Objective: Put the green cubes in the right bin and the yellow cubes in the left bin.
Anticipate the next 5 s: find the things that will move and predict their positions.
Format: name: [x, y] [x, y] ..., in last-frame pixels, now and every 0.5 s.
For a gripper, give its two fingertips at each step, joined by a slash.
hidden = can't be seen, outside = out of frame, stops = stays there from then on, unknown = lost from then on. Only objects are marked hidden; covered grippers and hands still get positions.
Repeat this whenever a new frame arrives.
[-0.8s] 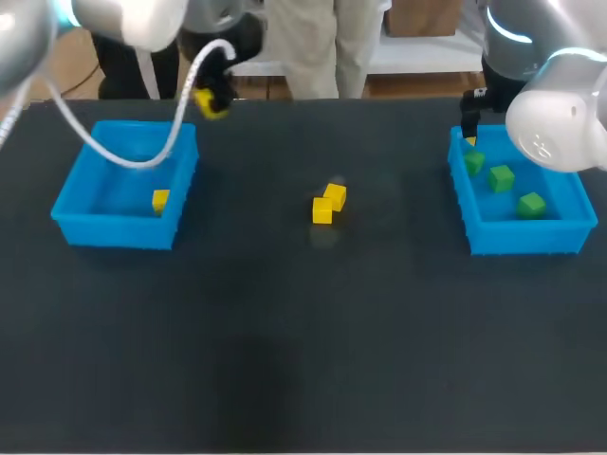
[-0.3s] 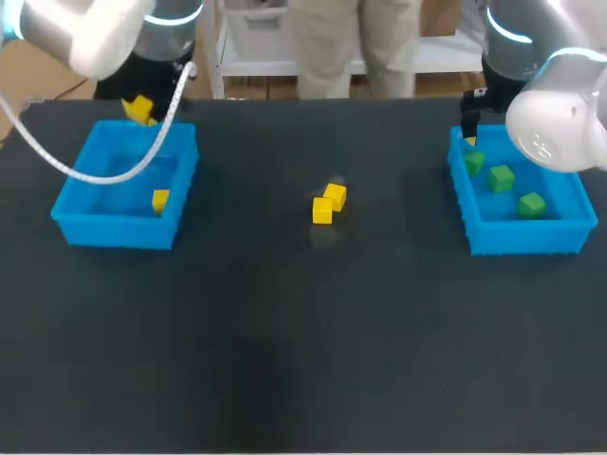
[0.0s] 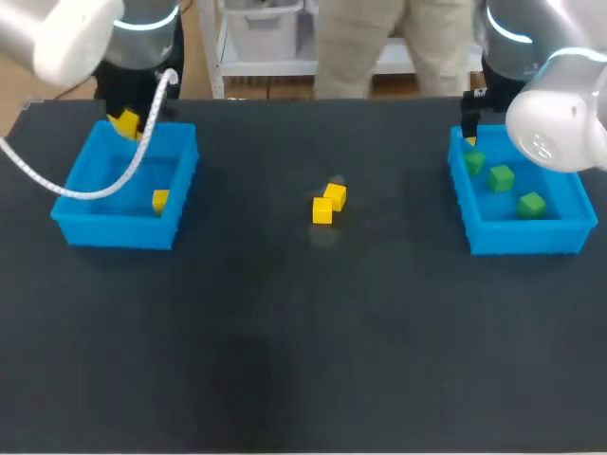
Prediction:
yellow cube: [126, 123] [125, 136] [130, 157] [132, 162] stops
yellow cube: [322, 210] [322, 210] [322, 210] [322, 210] [322, 210] [322, 210] [322, 210] [322, 210] [320, 209] [291, 192] [222, 150]
left gripper: [113, 120]/[137, 136] [113, 134]/[138, 150] [120, 113]/[170, 137] [197, 105]/[244, 136] [245, 133]/[288, 165] [283, 170]/[321, 200] [296, 182]/[331, 216] [300, 187]/[333, 221] [303, 192]/[331, 217] [278, 180]/[302, 199] [209, 142]/[232, 160]

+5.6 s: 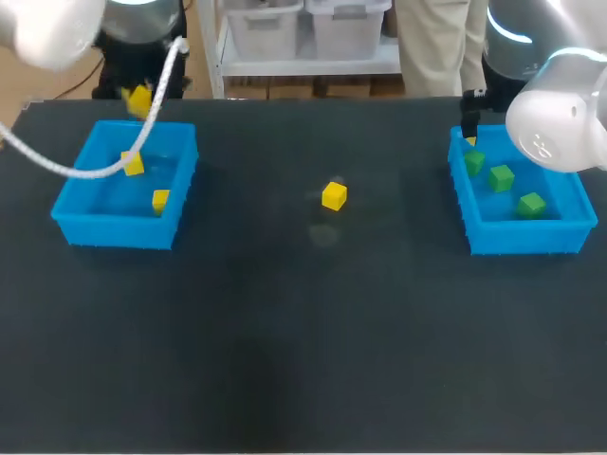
yellow cube: [139, 100] [123, 158] [133, 177] stops
yellow cube: [334, 196] [334, 196] [334, 196] [334, 196] [334, 196] [334, 196] [334, 196] [334, 196] [319, 171] [224, 93] [160, 134]
left gripper: [126, 96]/[149, 113] [110, 143]/[145, 156] [160, 124]/[218, 141] [271, 137]/[323, 159] [296, 158]/[343, 182] [316, 176]/[359, 201] [318, 180]/[354, 202] [320, 183]/[349, 204] [308, 161]/[328, 179] [210, 87]/[235, 100] [144, 128]/[175, 136]

